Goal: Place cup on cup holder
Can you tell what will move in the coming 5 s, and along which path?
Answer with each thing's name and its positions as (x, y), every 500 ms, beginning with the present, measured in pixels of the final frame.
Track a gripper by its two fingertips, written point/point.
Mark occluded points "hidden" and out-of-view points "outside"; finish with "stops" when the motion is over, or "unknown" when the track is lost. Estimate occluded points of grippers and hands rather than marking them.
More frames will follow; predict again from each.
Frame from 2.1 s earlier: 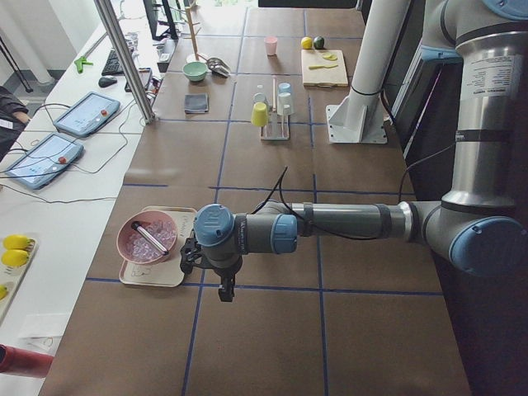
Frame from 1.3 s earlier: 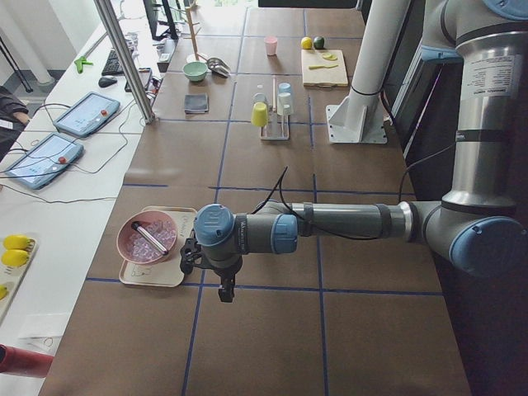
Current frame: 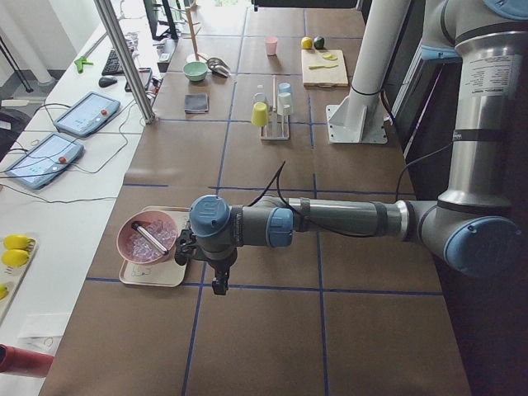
green cup: hidden hidden hidden (260, 223) (260, 223) (260, 223) (260, 223) (260, 223) (261, 223) (263, 220) (261, 207)
robot's left gripper: (225, 289)/(231, 259) (205, 247)/(212, 220) (207, 216)/(219, 196) (218, 209)/(231, 191) (232, 216)/(243, 198) (243, 222)/(252, 204) (247, 231)/(256, 212) (251, 235)/(260, 217) (259, 239)/(266, 220) (264, 239)/(271, 220) (268, 231)/(272, 217)
robot's right gripper: (257, 10)/(254, 3) (253, 27)/(248, 19) (254, 40)/(247, 32) (257, 43)/(248, 35) (263, 45)/(254, 37) (271, 49)/(261, 42) (273, 49)/(262, 41) (276, 49)/(265, 42) (278, 49)/(267, 42) (281, 49)/(269, 43) (283, 48)/(271, 43)

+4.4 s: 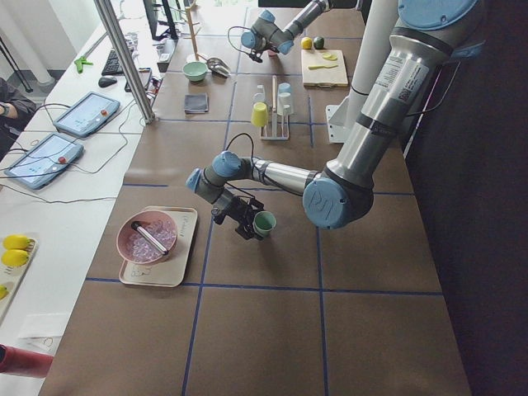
green cup: (263, 224) (262, 210) (260, 197) (250, 177) (231, 151) (231, 127) (236, 103) (241, 80) (259, 72) (274, 77) (280, 85)
pink cup: (272, 48) (273, 49) (274, 50) (272, 52) (267, 55) (263, 57) (260, 58) (258, 59) (257, 60) (257, 65) (258, 71)
robot's left gripper: (264, 239)/(271, 220) (267, 234)/(272, 219) (265, 219)/(270, 206) (251, 184)/(258, 171) (226, 160)/(238, 150) (214, 134)/(228, 129) (215, 112)/(229, 108) (222, 89)/(237, 87) (253, 74)/(267, 72) (268, 79)/(282, 76) (274, 88)/(287, 86)
robot's right gripper: (280, 49)/(268, 42) (282, 48)/(271, 43) (283, 48)/(271, 43) (281, 47)/(272, 43) (277, 50)/(268, 46) (264, 66)/(254, 62) (250, 69)/(240, 65) (251, 63)/(240, 61) (261, 62)/(249, 61) (265, 73)/(253, 70) (265, 78)/(253, 74)

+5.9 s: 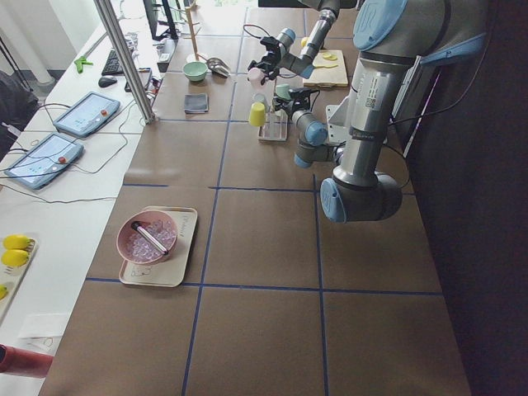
green cup: (282, 93) (283, 96) (282, 103) (281, 115) stops
pink cup: (256, 76) (258, 79) (258, 83) (257, 89) (257, 89) (257, 89) hidden hidden hidden hidden hidden
robot's left gripper: (275, 94)/(288, 92) (276, 96)/(289, 94) (275, 99)/(291, 96) (274, 98)/(293, 95) (263, 87)/(282, 84) (251, 83)/(270, 80) (229, 90)/(247, 88) (207, 109)/(227, 106) (201, 123)/(220, 118) (212, 137)/(230, 128) (213, 172)/(227, 155)
robot's right gripper: (261, 83)/(249, 79) (264, 86)/(252, 82) (266, 86)/(251, 81) (266, 84)/(250, 79) (264, 77)/(249, 74) (259, 69)/(246, 66) (250, 47)/(244, 42) (255, 18)/(258, 15) (267, 8)/(273, 4) (271, 4)/outside (273, 7)/outside

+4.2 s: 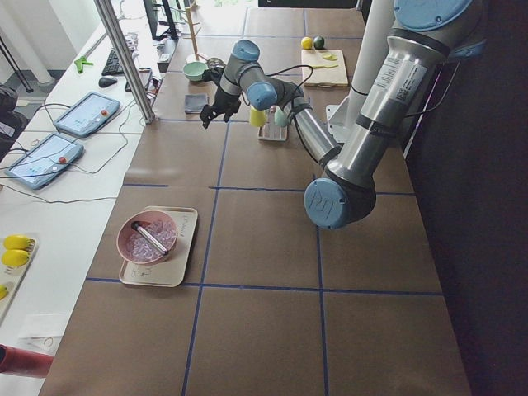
robot's left gripper: (205, 128)/(224, 122) (214, 151)/(230, 138) (215, 190)/(227, 172) (225, 237)/(232, 214) (237, 275)/(240, 248) (245, 281)/(246, 252) (246, 286)/(250, 256) (248, 288)/(253, 258) (250, 294)/(255, 264) stops
robot's right gripper: (270, 6)/(275, 2) (272, 6)/outside (273, 5)/outside outside outside outside stops

